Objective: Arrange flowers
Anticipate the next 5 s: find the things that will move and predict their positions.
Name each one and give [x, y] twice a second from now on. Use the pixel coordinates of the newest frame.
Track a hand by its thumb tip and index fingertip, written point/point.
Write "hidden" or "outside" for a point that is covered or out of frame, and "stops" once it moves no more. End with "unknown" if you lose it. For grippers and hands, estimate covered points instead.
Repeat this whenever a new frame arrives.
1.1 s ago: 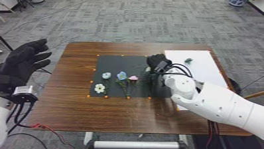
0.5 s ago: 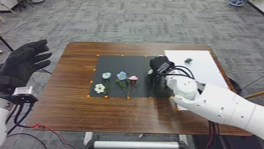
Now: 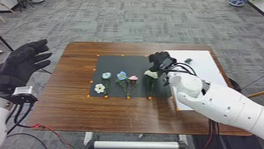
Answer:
small dark green sprig: [189, 61] hidden hidden hidden hidden hidden [159, 86] stops
left hand: [33, 49]/[47, 41] [32, 50]/[45, 41] [32, 50]/[46, 42] [33, 50]/[46, 42] [33, 50]/[46, 42] [32, 49]/[45, 41] [32, 49]/[45, 41] [33, 50]/[46, 41] [33, 53]/[47, 44] [39, 58]/[51, 47] [53, 59]/[62, 48]
right hand: [149, 70]/[150, 59] [169, 61]/[172, 46] [177, 65]/[178, 55] [186, 70]/[184, 64] [172, 73]/[170, 68] [165, 87]/[163, 81] [161, 87]/[158, 82] [160, 80]/[161, 69] [209, 62]/[200, 47] [208, 73]/[211, 63] [196, 79]/[201, 71]

